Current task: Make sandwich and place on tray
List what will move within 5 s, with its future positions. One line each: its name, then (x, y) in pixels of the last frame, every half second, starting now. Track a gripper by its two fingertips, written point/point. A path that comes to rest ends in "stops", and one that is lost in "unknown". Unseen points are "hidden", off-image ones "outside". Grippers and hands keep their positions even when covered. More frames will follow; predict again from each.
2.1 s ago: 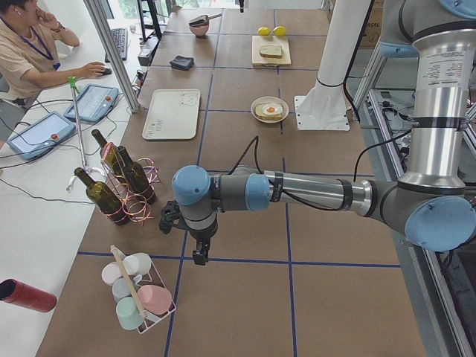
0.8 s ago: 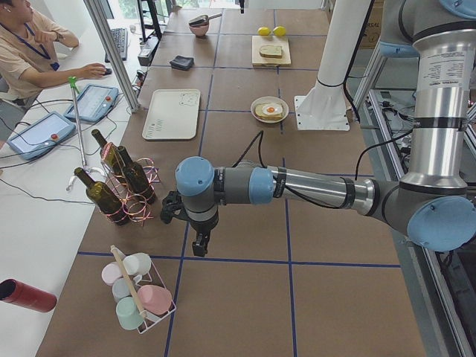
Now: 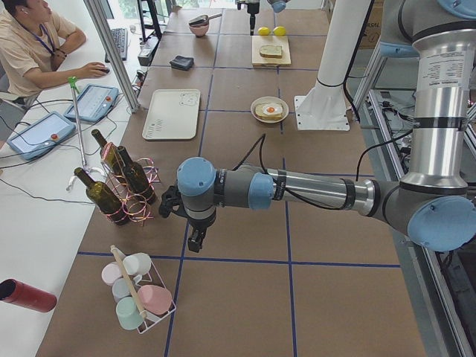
plain bread slice: (271, 51) (271, 51) (271, 51) (271, 51) (271, 51) (271, 51) (271, 51) (270, 52) (267, 57) (262, 66) (267, 91)
robot's right gripper: (252, 36)/(251, 32) (262, 47)/(263, 43) (267, 50)/(267, 46) (268, 49)/(269, 46) (269, 49)/(269, 47) (269, 49)/(269, 48) (269, 49)/(269, 48) (269, 48)/(270, 48) (266, 51)/(266, 51) (260, 64)/(260, 64) (264, 89)/(264, 89)

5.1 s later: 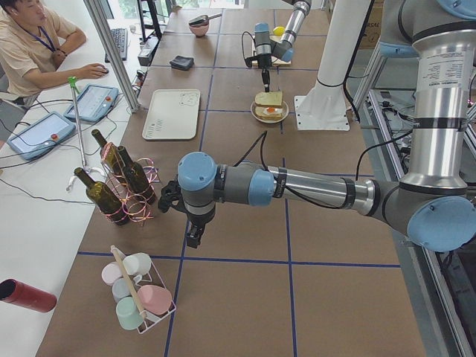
robot's left gripper: (197, 242)/(208, 217) (197, 242)/(208, 216) (197, 242)/(208, 216) (197, 239)/(207, 213) (202, 209)/(209, 186) (228, 165)/(232, 145) (258, 137)/(258, 120) (265, 127)/(264, 117) (269, 124)/(268, 116) (273, 124)/(272, 118) (274, 124)/(273, 120)
robot's right gripper: (266, 93)/(267, 93) (266, 99)/(267, 99) (265, 100)/(266, 100) (263, 94)/(265, 96) (254, 69)/(257, 72) (245, 48)/(249, 49) (243, 43)/(245, 42) stops

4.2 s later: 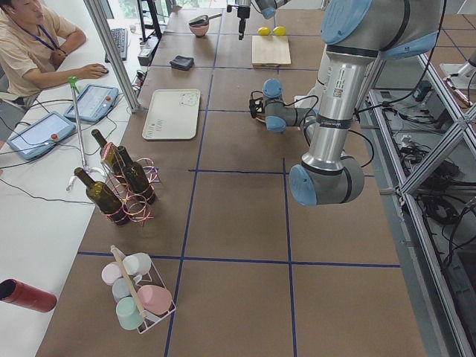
plain bread slice: hidden hidden hidden hidden hidden hidden hidden hidden (199, 86) (180, 96) (175, 100)
round white plate: (269, 109) (269, 109) (269, 109) (269, 109) (268, 107) (267, 106) (246, 99) (225, 93) (204, 87) (183, 98) (178, 102)
bread slice with fried egg: (269, 111) hidden hidden hidden hidden hidden hidden hidden (202, 89) (182, 99) (177, 104)
robot's left gripper: (271, 124)/(270, 117) (274, 124)/(273, 118) (274, 124)/(273, 120) (274, 126)/(273, 121) (273, 125)/(273, 121) (271, 120)/(271, 119) (267, 106)/(267, 106) (252, 96)/(251, 96) (222, 96)/(222, 95) (199, 105)/(199, 104) (191, 109)/(190, 108)

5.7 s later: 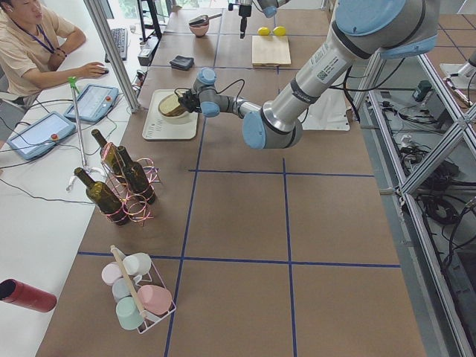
robot's left gripper: (190, 110)/(189, 110) (192, 109)/(189, 106) (202, 106)/(200, 103) (220, 124)/(218, 115) (212, 171)/(216, 152) (199, 215)/(210, 194) (200, 235)/(210, 210) (214, 242)/(220, 216) stops
robot's right gripper: (242, 40)/(243, 38) (242, 40)/(243, 38) (241, 39)/(243, 37) (237, 29)/(238, 27) (235, 17)/(235, 13) (232, 5)/(232, 1) (237, 2)/outside (239, 2)/outside stops

